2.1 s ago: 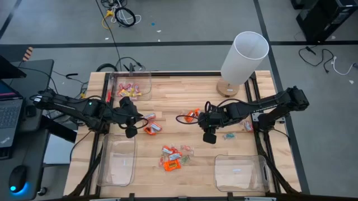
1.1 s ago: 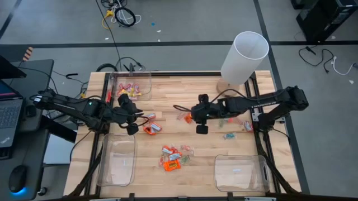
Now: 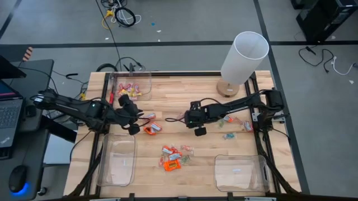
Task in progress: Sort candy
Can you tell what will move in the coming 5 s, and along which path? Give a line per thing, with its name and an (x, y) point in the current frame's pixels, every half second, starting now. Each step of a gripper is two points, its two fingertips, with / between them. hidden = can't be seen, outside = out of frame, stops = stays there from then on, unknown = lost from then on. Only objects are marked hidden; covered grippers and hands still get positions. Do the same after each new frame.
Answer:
orange wrapped candy: hidden hidden hidden hidden hidden (197, 121) (213, 142) (231, 165) hidden hidden hidden
robot's right gripper: (193, 121)/(192, 117) (193, 119)/(192, 114) (192, 119)/(192, 117) (193, 118)/(193, 118) (193, 114)/(193, 114) (195, 118)/(195, 118) (217, 144)/(217, 143) (237, 167)/(237, 167) (237, 176)/(237, 176) (238, 178)/(238, 178) (233, 177)/(233, 177)

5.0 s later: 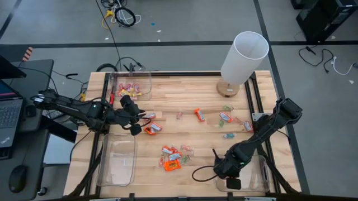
robot's right gripper: (233, 177)/(233, 177) (233, 172)/(233, 172) (235, 167)/(235, 165) (236, 167)/(237, 164) (234, 173)/(234, 169) (234, 173)/(234, 169) (242, 172)/(243, 169) (233, 146)/(234, 144) (229, 117)/(230, 115) (227, 118)/(227, 116) (221, 121)/(221, 118)

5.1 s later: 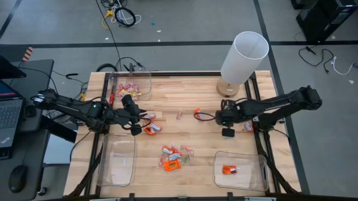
robot's left gripper: (147, 111)/(147, 114) (147, 111)/(148, 114) (147, 111)/(148, 114) (147, 111)/(148, 114) (147, 111)/(147, 114) (147, 111)/(148, 114) (150, 111)/(151, 114) (159, 119)/(159, 122) (163, 121)/(163, 124) (161, 120)/(161, 123) (160, 120)/(160, 123)
robot's right gripper: (222, 122)/(223, 118) (226, 119)/(228, 116) (225, 120)/(228, 118) (227, 122)/(230, 120) (228, 122)/(229, 121) (227, 120)/(227, 120) (222, 119)/(222, 119) (214, 121)/(214, 121) (218, 117)/(218, 117) (224, 118)/(226, 117) (223, 121)/(227, 118)

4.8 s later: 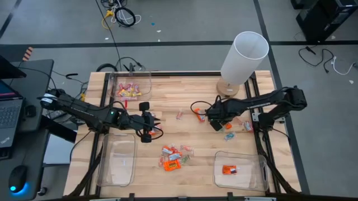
orange and white wrapped candy: (227, 123) (225, 123) (223, 122) (219, 121) (204, 116) (196, 113) (194, 111) stops
robot's left gripper: (160, 120)/(160, 123) (160, 120)/(160, 123) (160, 120)/(161, 123) (165, 118)/(166, 120) (179, 115)/(180, 117) (184, 113)/(185, 118) (185, 109)/(186, 114) (186, 108)/(187, 113) (187, 109)/(187, 111) stops
robot's right gripper: (223, 120)/(227, 117) (223, 123)/(227, 120) (222, 122)/(223, 121) (217, 118)/(217, 118) (202, 116)/(202, 116) (194, 115)/(194, 115) (193, 113)/(193, 113) stops

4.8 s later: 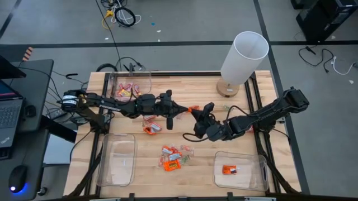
orange and white wrapped candy: (193, 109) (193, 109) (193, 108) (193, 108) (193, 111) (191, 118) (189, 121) (190, 121) (193, 123) (210, 137) (227, 150)
robot's left gripper: (187, 109)/(187, 109) (187, 108)/(187, 112) (189, 107)/(190, 113) (189, 108)/(189, 109) (189, 109)/(189, 109) (184, 116)/(184, 116) (183, 120)/(183, 120) (183, 120)/(183, 120) (182, 120)/(182, 120) (181, 120)/(180, 122) (183, 117)/(178, 123)
robot's right gripper: (191, 111)/(191, 111) (192, 110)/(192, 110) (192, 110)/(192, 110) (192, 110)/(192, 110) (197, 115)/(199, 111) (202, 125)/(203, 119) (195, 124)/(196, 119) (195, 121)/(195, 121) (199, 121)/(199, 121) (203, 119)/(203, 119) (228, 142)/(228, 142)

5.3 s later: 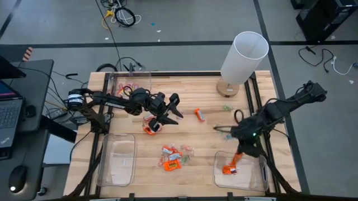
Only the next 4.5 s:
orange and white wrapped candy: (237, 159) (242, 167) hidden hidden hidden (243, 166) stops
robot's left gripper: (183, 117)/(178, 123) (183, 117)/(178, 123) (183, 117)/(178, 123) (183, 117)/(178, 123) (183, 117)/(178, 123) (184, 119)/(179, 124) (178, 125)/(173, 129) (174, 118)/(170, 120) (170, 99)/(167, 102) (171, 107)/(169, 108)
robot's right gripper: (239, 156)/(239, 156) (245, 167)/(245, 167) (242, 166)/(242, 165) (243, 167)/(243, 166) (234, 167)/(234, 167) (207, 127)/(207, 127) (202, 110)/(203, 109) (200, 113)/(201, 110) stops

